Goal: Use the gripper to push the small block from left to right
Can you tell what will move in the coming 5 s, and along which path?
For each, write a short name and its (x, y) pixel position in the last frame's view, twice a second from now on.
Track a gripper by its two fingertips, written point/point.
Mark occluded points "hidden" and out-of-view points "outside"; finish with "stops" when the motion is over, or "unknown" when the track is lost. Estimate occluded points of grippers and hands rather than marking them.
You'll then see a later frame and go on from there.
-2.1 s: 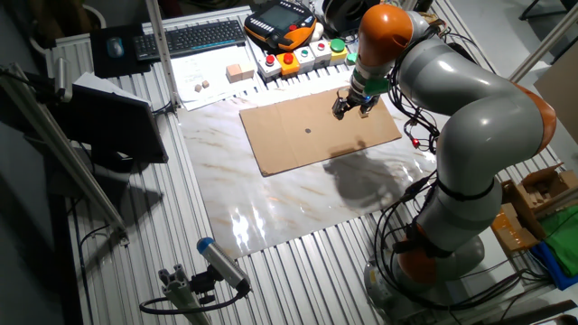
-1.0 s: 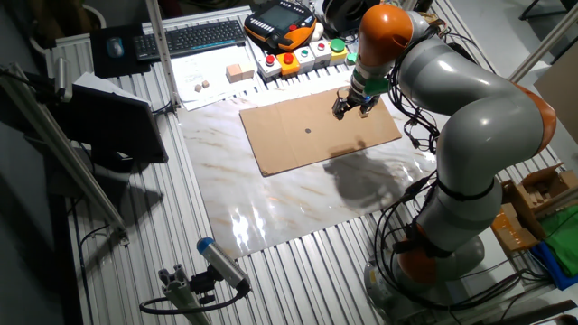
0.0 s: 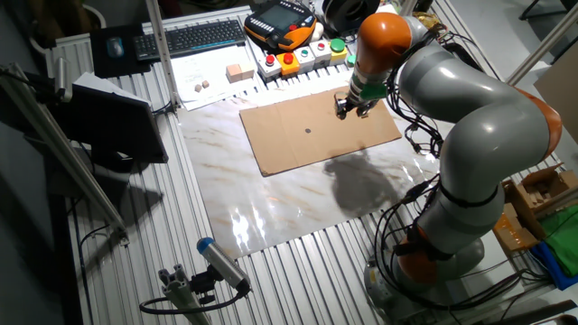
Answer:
gripper: (343, 118)/(360, 114) (346, 119)/(359, 113) (350, 121)/(358, 113) (355, 123)/(359, 112) (361, 123)/(362, 111) (365, 120)/(365, 108) (370, 118)/(367, 106) (373, 117)/(369, 105) (374, 117)/(369, 105) (375, 116)/(369, 104) (378, 113)/(371, 100)

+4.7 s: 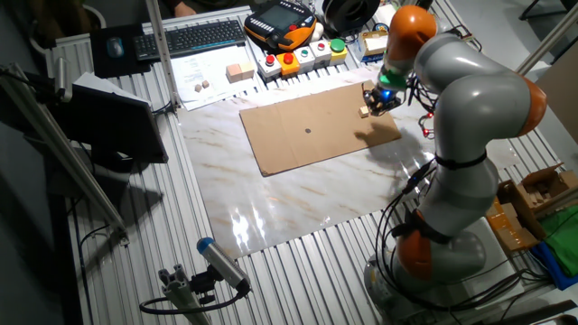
gripper: (376, 116)/(369, 103) (379, 111)/(372, 98) (382, 107)/(375, 95) (387, 105)/(379, 93) (390, 105)/(382, 93) (387, 104)/(380, 93) (387, 104)/(378, 91) (387, 104)/(379, 91) (387, 103)/(378, 92) (386, 103)/(376, 92) (385, 104)/(373, 91)

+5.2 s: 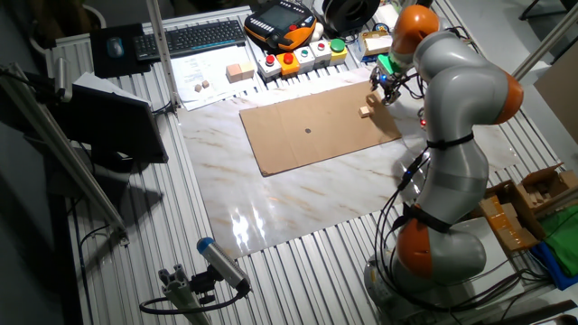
gripper: (384, 104)/(372, 91) (381, 105)/(369, 93) (380, 106)/(369, 94) (379, 106)/(369, 95) (379, 107)/(368, 96) (378, 106)/(368, 96) (376, 104)/(370, 97) (376, 103)/(371, 97) (375, 107)/(370, 100) stops

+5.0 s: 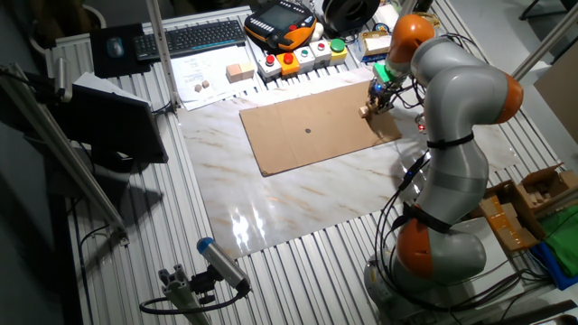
light wooden cube: (364, 112) (362, 112) (359, 113) (357, 114) (354, 114) (350, 115) (348, 115) stops
small brown wooden block: (371, 108) (368, 110) (366, 111) (363, 111) (360, 112) (357, 113) (354, 113) stops
gripper: (374, 111)/(369, 104) (371, 112)/(367, 106) (368, 113)/(364, 107) (366, 114)/(362, 107) (363, 114)/(358, 108) (359, 115)/(355, 109) (357, 116)/(353, 110) stops

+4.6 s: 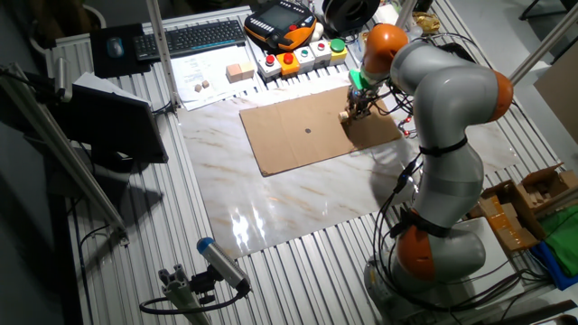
light wooden cube: (344, 116) (344, 116) (344, 116) (342, 117) (339, 118) (334, 119) (330, 120) (327, 121) (323, 122) (320, 123) (317, 124)
small brown wooden block: (350, 115) (350, 115) (350, 115) (348, 115) (345, 116) (340, 117) (336, 118) (333, 119) (330, 120) (326, 121) (324, 122)
gripper: (353, 117)/(350, 111) (353, 118)/(350, 112) (353, 118)/(349, 112) (351, 118)/(347, 111) (348, 119)/(344, 112) (343, 121)/(340, 114) (339, 121)/(335, 114) (336, 122)/(332, 115) (333, 123)/(329, 116) (329, 124)/(326, 117) (325, 125)/(323, 118)

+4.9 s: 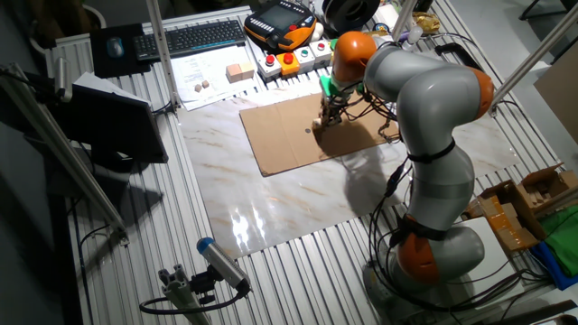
light wooden cube: (318, 124) (315, 124) (312, 125) (309, 125) (308, 126) (306, 126) (305, 126) (305, 126) (304, 127) (300, 127) (295, 127)
small brown wooden block: (324, 122) (321, 123) (318, 123) (316, 124) (314, 124) (312, 125) (312, 125) (312, 126) (311, 126) (306, 126) (302, 126)
gripper: (326, 125)/(323, 117) (323, 126)/(320, 118) (320, 127)/(318, 119) (318, 127)/(315, 120) (316, 127)/(313, 120) (314, 128)/(311, 121) (313, 128)/(311, 121) (313, 129)/(311, 122) (312, 130)/(311, 123) (307, 130)/(305, 123) (303, 129)/(301, 122)

